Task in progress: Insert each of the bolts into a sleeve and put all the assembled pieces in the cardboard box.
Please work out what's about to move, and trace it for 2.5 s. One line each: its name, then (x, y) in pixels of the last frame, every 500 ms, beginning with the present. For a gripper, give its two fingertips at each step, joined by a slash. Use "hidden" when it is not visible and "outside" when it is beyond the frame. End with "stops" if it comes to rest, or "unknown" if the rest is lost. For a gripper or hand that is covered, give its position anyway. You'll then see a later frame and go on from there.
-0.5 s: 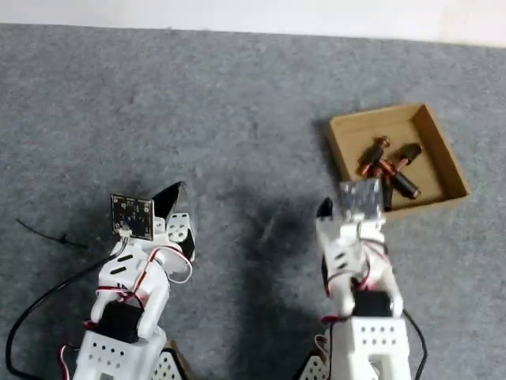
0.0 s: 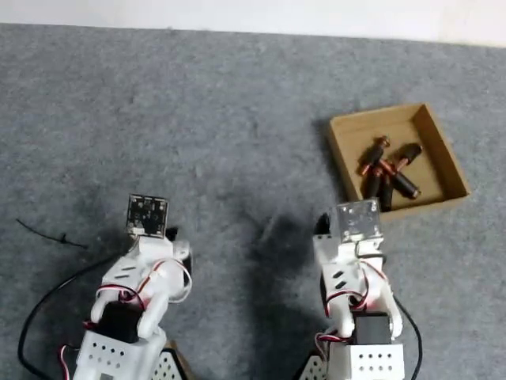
left gripper: (171, 229)/(176, 229) (154, 245)/(160, 245) (137, 262)/(144, 261) (124, 275)/(130, 274) stops
right gripper: (326, 214)/(348, 214) (324, 232)/(346, 231) (322, 249)/(343, 249) (321, 264)/(342, 263) stops

